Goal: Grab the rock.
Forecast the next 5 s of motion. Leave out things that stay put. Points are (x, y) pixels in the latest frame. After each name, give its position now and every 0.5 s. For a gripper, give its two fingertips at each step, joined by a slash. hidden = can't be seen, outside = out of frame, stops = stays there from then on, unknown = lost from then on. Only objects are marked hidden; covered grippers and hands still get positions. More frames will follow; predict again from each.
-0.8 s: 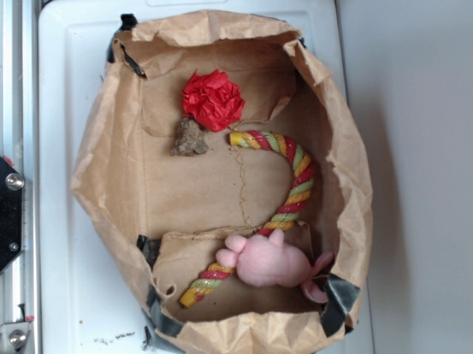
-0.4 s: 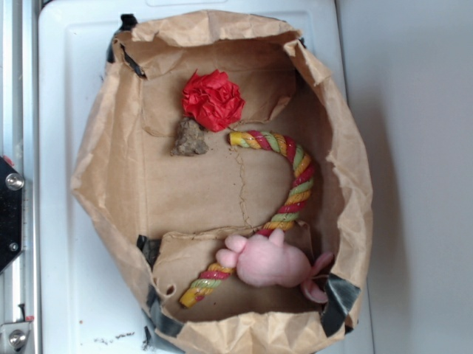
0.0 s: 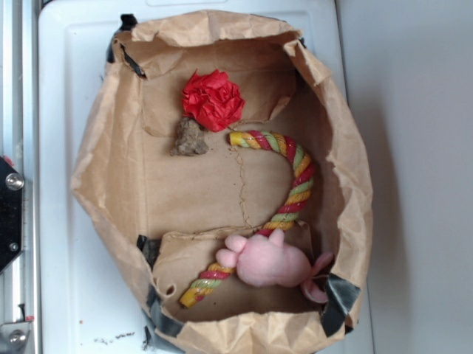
black robot gripper: outside outside outside (209, 196)/(194, 103) (206, 195)/(191, 104) (205, 195)/(189, 105) (204, 195)/(186, 106) (215, 190)/(186, 107) (224, 186)/(194, 108) (226, 178)/(195, 105) (221, 173)/(192, 104)

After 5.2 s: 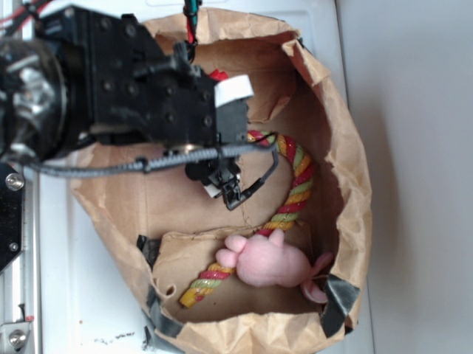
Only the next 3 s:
black robot gripper: (219, 175)/(191, 105) (213, 166)/(186, 98) (217, 167)/(191, 103) (203, 157)/(189, 127) (188, 161)/(174, 131) (186, 169)/(172, 135) (185, 177)/(170, 140)

